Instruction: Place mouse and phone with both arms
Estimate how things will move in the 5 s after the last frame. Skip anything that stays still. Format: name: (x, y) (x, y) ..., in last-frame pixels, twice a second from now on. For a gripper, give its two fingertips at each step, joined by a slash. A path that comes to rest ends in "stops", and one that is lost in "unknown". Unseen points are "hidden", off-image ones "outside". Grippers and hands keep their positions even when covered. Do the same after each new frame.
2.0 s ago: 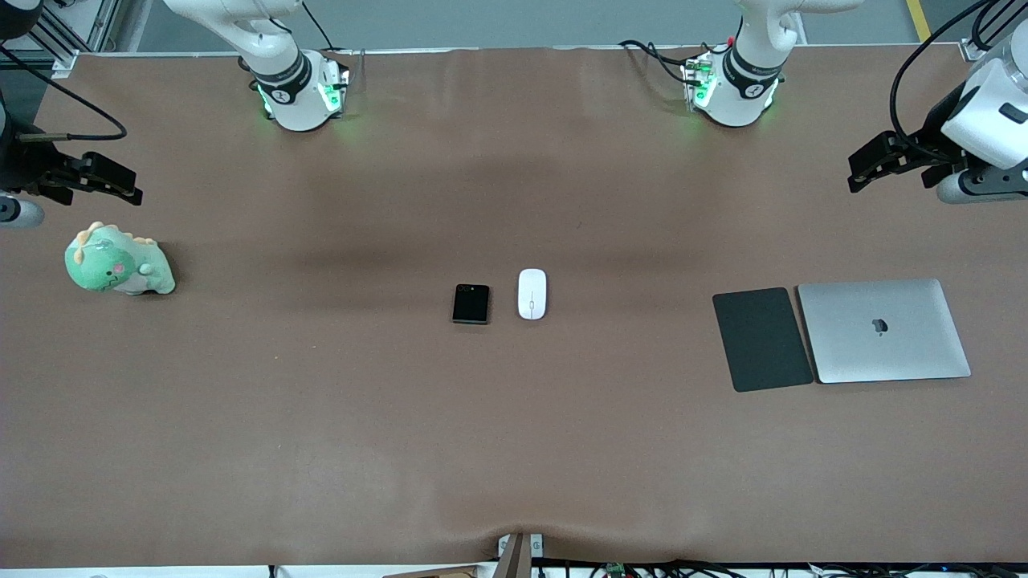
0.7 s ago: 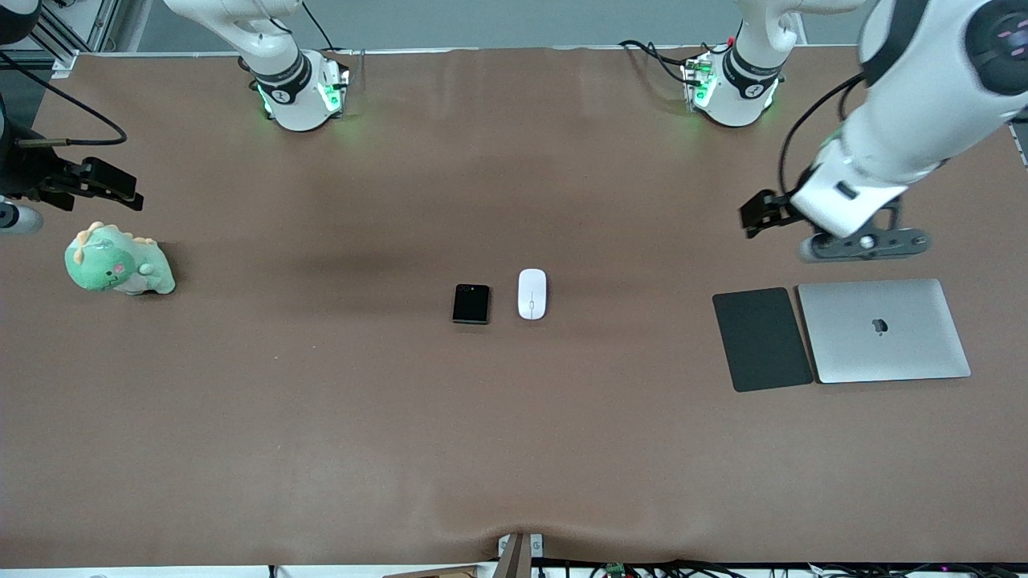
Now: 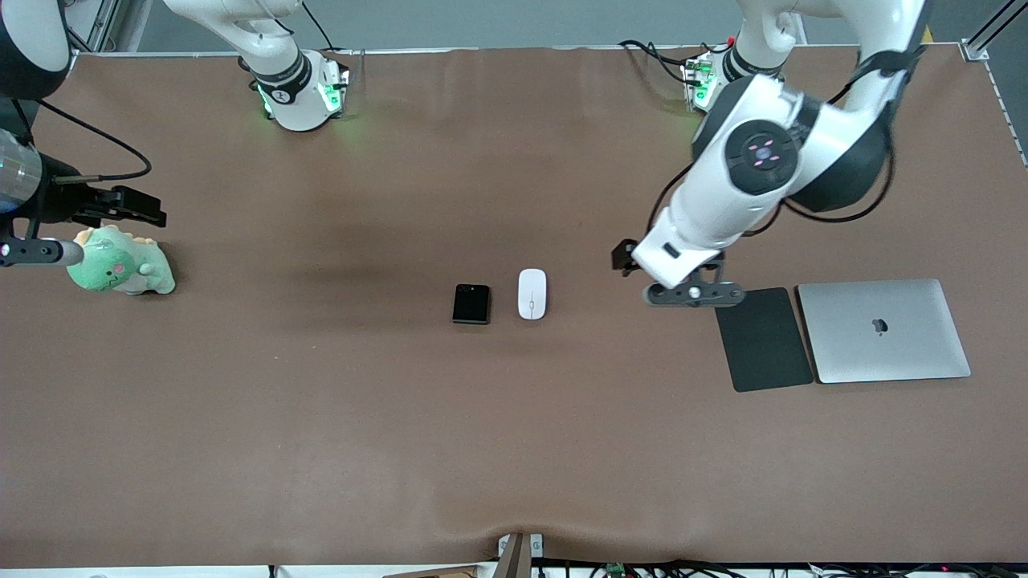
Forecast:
white computer mouse: (532, 294) (532, 294) (532, 294) (532, 294) (532, 294) (532, 294) (544, 309) (609, 325) (683, 333) (749, 338) (779, 342)
robot's left gripper: (628, 270)/(682, 270) (545, 277)/(593, 274) (521, 284)/(564, 282) (512, 289)/(554, 288) (510, 288)/(549, 287) (518, 292)/(544, 292) (520, 304)/(547, 303) (583, 321)/(614, 316) (690, 329)/(723, 323) (758, 336)/(789, 330) (766, 341)/(793, 337)
robot's right gripper: (102, 222)/(163, 220) (118, 224)/(178, 221) (136, 227)/(196, 222) (156, 241)/(214, 235) (204, 249)/(257, 241) (235, 267)/(284, 258) (276, 274)/(325, 267) (333, 281)/(382, 277) (373, 289)/(419, 285) (411, 300)/(454, 298) (428, 304)/(470, 304)

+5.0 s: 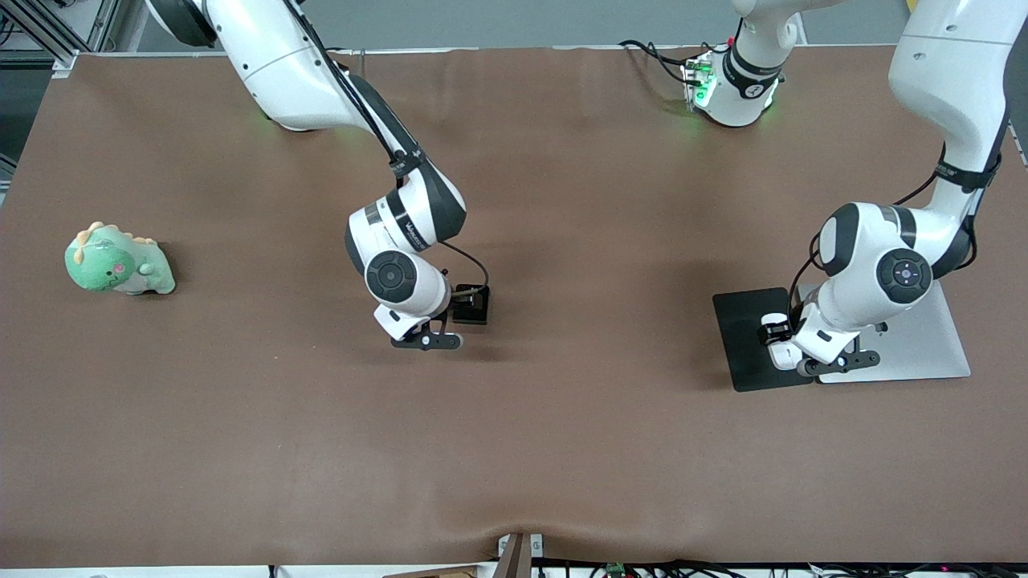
small black phone: (471, 303) (471, 303) (471, 303) (470, 303) (463, 297) (422, 299) (369, 286) (324, 279) (287, 279) (251, 279) (246, 276)
robot's left gripper: (766, 341)/(794, 337) (754, 345)/(780, 341) (753, 344)/(780, 341) (753, 353)/(795, 349) (793, 340)/(844, 336) (822, 304)/(883, 300) (827, 261)/(893, 257) (828, 244)/(892, 240) (836, 244)/(901, 239) (842, 242)/(907, 236) (845, 241)/(911, 235)
robot's right gripper: (428, 304)/(470, 304) (441, 303)/(481, 305) (457, 302)/(496, 305) (458, 306)/(491, 308) (447, 296)/(481, 299) (403, 298)/(438, 303) (351, 285)/(386, 288) (305, 284)/(339, 284) (268, 285)/(302, 286) (235, 281)/(266, 281) (226, 279)/(256, 278)

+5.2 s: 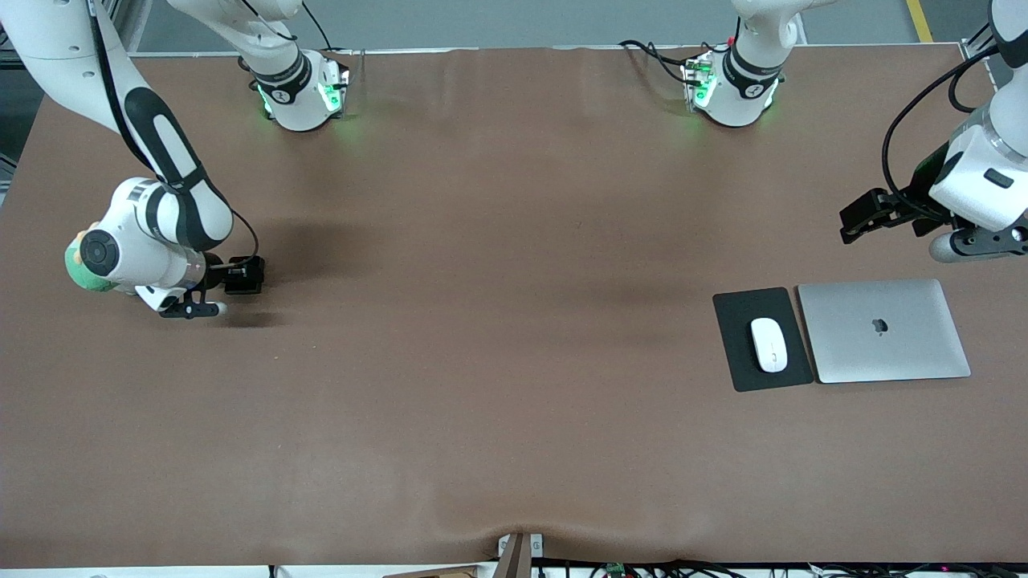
robot's left gripper: (847, 237)/(913, 231) (845, 233)/(912, 227) (844, 233)/(910, 227) (842, 233)/(908, 227) (843, 239)/(909, 233) (849, 228)/(916, 221) (853, 222)/(921, 215) (868, 214)/(938, 209) (880, 211)/(949, 206) (869, 206)/(937, 203) (872, 205)/(941, 203)
robot's right gripper: (228, 278)/(258, 277) (222, 279)/(259, 275) (205, 286)/(242, 280) (152, 301)/(194, 291) (103, 293)/(151, 279) (56, 271)/(116, 262) (4, 213)/(75, 205) (56, 183)/(121, 184) stops

